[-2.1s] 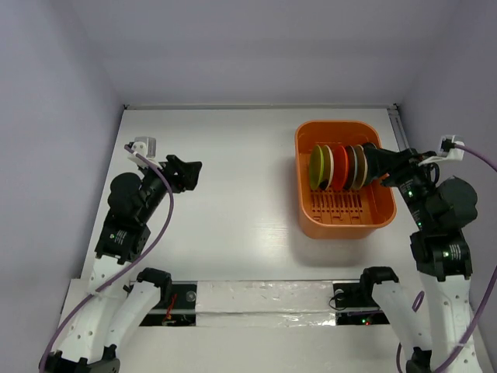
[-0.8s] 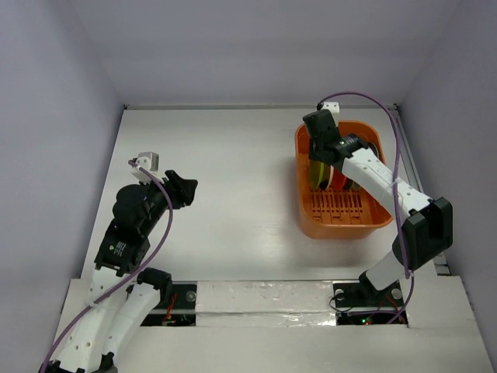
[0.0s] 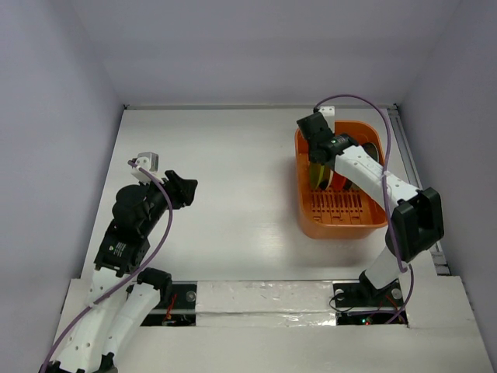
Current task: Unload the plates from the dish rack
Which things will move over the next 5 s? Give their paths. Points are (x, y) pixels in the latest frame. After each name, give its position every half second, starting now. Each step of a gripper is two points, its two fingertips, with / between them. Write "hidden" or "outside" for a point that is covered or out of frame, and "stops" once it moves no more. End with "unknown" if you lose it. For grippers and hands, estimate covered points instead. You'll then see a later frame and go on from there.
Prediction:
lime green plate: (316, 167) (313, 162) (310, 133) (221, 159) (216, 183) (216, 190) stops
cream plate with black patch: (326, 167) (326, 167) (326, 167) (326, 167) (326, 167) (326, 167) (326, 167) (326, 167) (326, 167) hidden (262, 130)
left gripper: (197, 181)/(192, 202) (197, 181)/(191, 202) (195, 181)/(190, 202) (187, 180)/(182, 204) stops
right gripper: (311, 161)/(318, 162) (314, 155)/(319, 158) (321, 136)/(325, 139) (234, 154)/(237, 158) (229, 177)/(231, 180) (234, 180)/(236, 186) (301, 151)/(311, 162) (315, 162)/(324, 167) (319, 167)/(325, 169) (320, 157)/(325, 160) (272, 143)/(276, 147)

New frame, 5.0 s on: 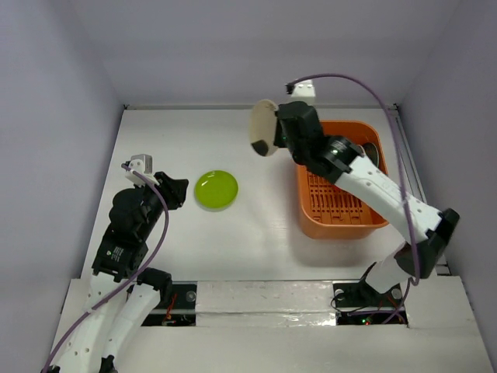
cream plate with black patch: (265, 127) (228, 165) (214, 184) (213, 189) stops
red-orange plate: hidden (339, 167) (339, 167) (339, 167) (339, 167) (339, 167) (339, 166) (340, 161) (326, 144) (255, 138) (208, 183)
right gripper: (275, 141)/(279, 145) (239, 166)/(242, 171) (223, 180)/(230, 185) (225, 186)/(237, 190) (270, 177)/(281, 181) (332, 160)/(343, 166) (334, 164)/(343, 168) (336, 162)/(341, 164) (327, 149)/(332, 153) (268, 142)/(272, 149) (218, 180)/(225, 184)

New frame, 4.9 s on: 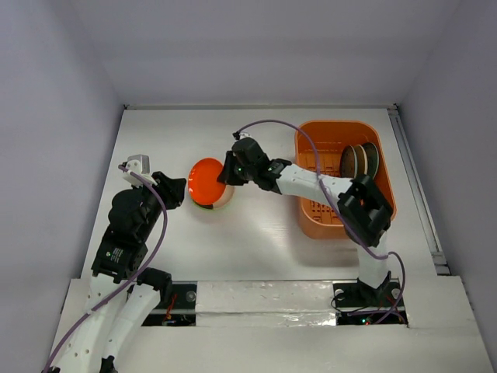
red-orange plate: (207, 181) (213, 188) stops
blue patterned plate: (349, 167) (349, 167) (349, 167) (349, 167) (349, 167) (348, 165) (338, 148) (260, 150) (210, 180) (214, 186) (212, 189)
right gripper: (218, 179)/(224, 183) (216, 186)/(231, 191) (242, 182)/(249, 184) (334, 159)/(346, 173) (340, 169)/(350, 173) (341, 165)/(347, 169) (335, 152)/(340, 155) (273, 152)/(278, 157) (228, 179)/(232, 183) (223, 181)/(235, 186) (263, 169)/(272, 173)

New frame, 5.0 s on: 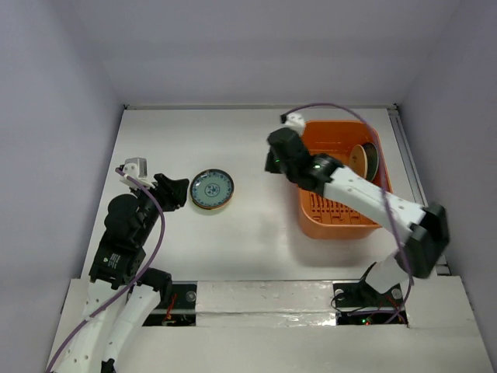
cream plate with small floral motifs: (358, 167) (358, 167) (358, 166) (357, 149) (288, 123) (217, 178) (213, 186) stops
right gripper: (266, 169)/(274, 173) (347, 155)/(357, 166) (350, 163)/(358, 166) (354, 150)/(359, 153) (302, 128)/(306, 137) (231, 176)/(236, 179) (219, 183)/(231, 185) (303, 154)/(315, 162) (357, 162)/(367, 170) (360, 168)/(369, 173) (361, 166)/(367, 169)

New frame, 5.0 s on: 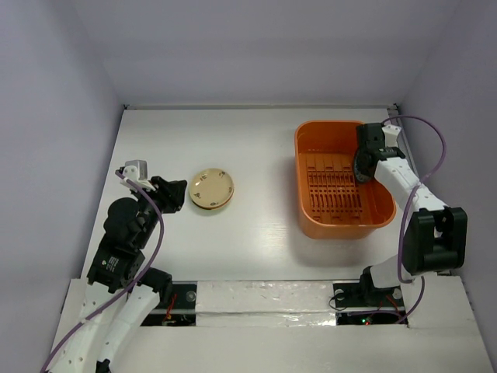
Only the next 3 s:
blue patterned plate: (365, 161) (363, 134) (269, 130) (205, 178) (209, 183) (210, 186) (211, 186)
right gripper: (360, 167)/(367, 170) (364, 148)/(369, 152) (285, 148)/(289, 152) (224, 182)/(228, 186) (224, 190)/(234, 192) (228, 186)/(235, 193) (298, 145)/(311, 174)

